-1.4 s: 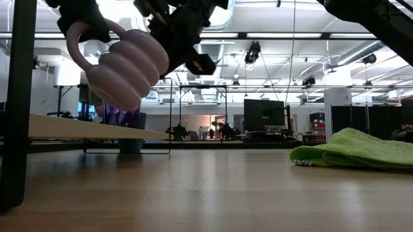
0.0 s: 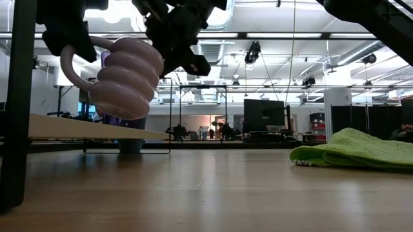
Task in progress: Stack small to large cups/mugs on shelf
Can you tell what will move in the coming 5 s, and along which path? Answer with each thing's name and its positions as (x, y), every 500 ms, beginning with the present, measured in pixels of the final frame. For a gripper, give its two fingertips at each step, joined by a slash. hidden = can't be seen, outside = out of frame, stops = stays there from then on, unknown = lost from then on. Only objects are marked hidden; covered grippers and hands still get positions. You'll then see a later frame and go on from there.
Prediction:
pink ribbed mug: (117, 77) (113, 81) (108, 84) (103, 87) (98, 86) (95, 85) (92, 84) (86, 85) (82, 85) (79, 85) (77, 85)
robot's left gripper: (97, 41)/(97, 39) (88, 49)/(88, 46) (80, 61)/(80, 58) (67, 73)/(66, 70) (59, 72)/(58, 70) (55, 70)/(55, 68) (52, 69)/(52, 66) (49, 72)/(49, 69) (43, 68)/(42, 66) (44, 68)/(41, 62) (32, 72)/(29, 65)
robot's right gripper: (150, 71)/(154, 75) (141, 67)/(145, 71) (137, 70)/(142, 75) (130, 66)/(137, 74) (129, 65)/(136, 72) (130, 67)/(136, 74) (129, 62)/(135, 69) (126, 54)/(136, 64) (131, 54)/(141, 64) (131, 53)/(141, 64) (143, 55)/(153, 66)

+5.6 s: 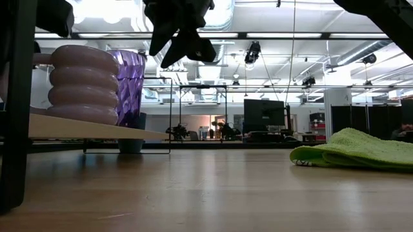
robot's left gripper: outside (12, 9)/(8, 1) outside outside (144, 35)/(147, 33) (128, 79)/(130, 77) (123, 94)/(125, 92) (119, 106)/(121, 104) (122, 107)/(124, 105) (120, 115)/(122, 113) (119, 100)/(119, 100)
robot's right gripper: (155, 57)/(163, 67) (170, 53)/(177, 63) (193, 71)/(199, 75) (197, 79)/(204, 81) (200, 74)/(206, 77) (209, 75)/(215, 76) stops

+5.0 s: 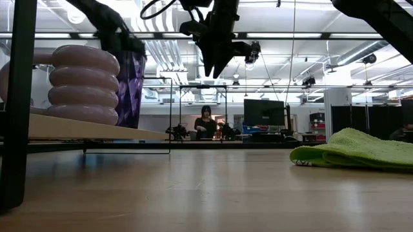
dark teal cup: hidden (96, 46) hidden (99, 1) (134, 2) hidden hidden (67, 1) (27, 27) (14, 46) (12, 49)
robot's left gripper: (119, 100)/(119, 100) (88, 33)/(88, 33) outside outside outside outside outside outside outside outside outside
robot's right gripper: (208, 77)/(214, 79) (209, 77)/(214, 79) (210, 78)/(214, 79) (209, 78)/(214, 79) (221, 83)/(226, 84) (231, 89)/(236, 89) (232, 90)/(236, 90) (235, 96)/(239, 95) (238, 99)/(242, 98) stops

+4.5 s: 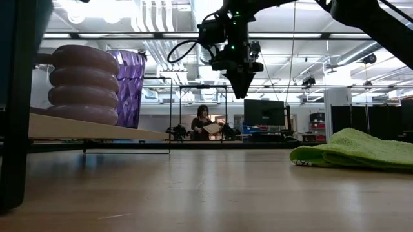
dark teal cup: (14, 46) (12, 49) (9, 51) stops
robot's left gripper: outside outside outside outside outside outside outside outside (80, 7)/(77, 1) (83, 39)/(80, 33) (86, 57)/(84, 52)
robot's right gripper: (239, 99)/(242, 98) (239, 99)/(242, 98) (238, 99)/(242, 99) (237, 99)/(240, 98) (231, 77)/(234, 78) outside outside outside (275, 9)/(273, 17) (291, 22)/(289, 30) (294, 40)/(292, 48)

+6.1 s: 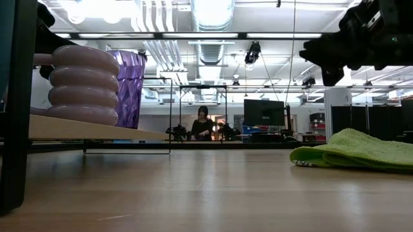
robot's right gripper: (301, 48)/(298, 54) (313, 61)/(309, 66) (323, 70)/(319, 74) (327, 83)/(323, 86) stops

